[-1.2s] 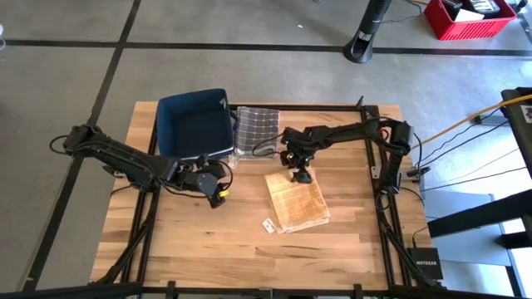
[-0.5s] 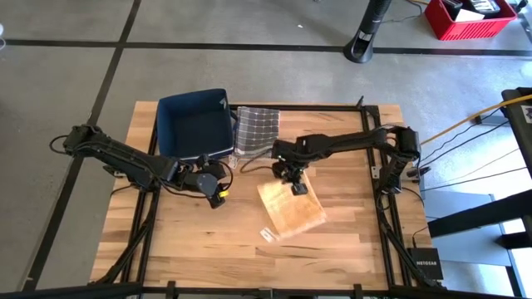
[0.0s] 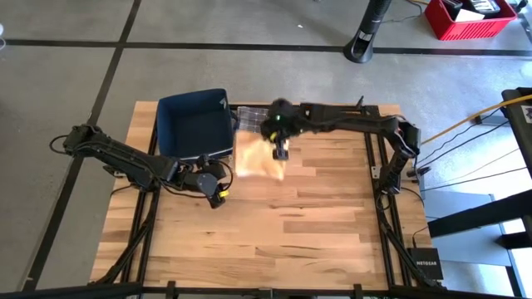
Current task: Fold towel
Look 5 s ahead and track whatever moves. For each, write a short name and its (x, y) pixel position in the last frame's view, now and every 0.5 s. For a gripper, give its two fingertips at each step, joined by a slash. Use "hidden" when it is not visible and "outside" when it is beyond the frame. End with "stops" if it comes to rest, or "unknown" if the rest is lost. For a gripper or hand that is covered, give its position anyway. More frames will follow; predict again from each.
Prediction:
orange checked towel: (260, 154) (258, 136) (255, 132) (258, 131) stops
robot's left gripper: (226, 177)/(229, 184) (227, 176)/(229, 183) (227, 175)/(230, 182) (227, 175)/(230, 182) (232, 175)/(234, 182) (229, 166)/(229, 167) (220, 155)/(220, 156) (215, 158)/(215, 159) (208, 160)/(208, 161) (207, 161)/(207, 162) (206, 168)/(206, 169)
robot's right gripper: (265, 143)/(265, 142) (262, 115)/(262, 115) (258, 109)/(258, 108) (261, 111)/(262, 105) (275, 124)/(277, 111) (298, 150)/(298, 145) (315, 159)/(315, 159) (318, 166)/(318, 165) (323, 167)/(322, 166) (326, 154)/(327, 153) (328, 155)/(328, 154)

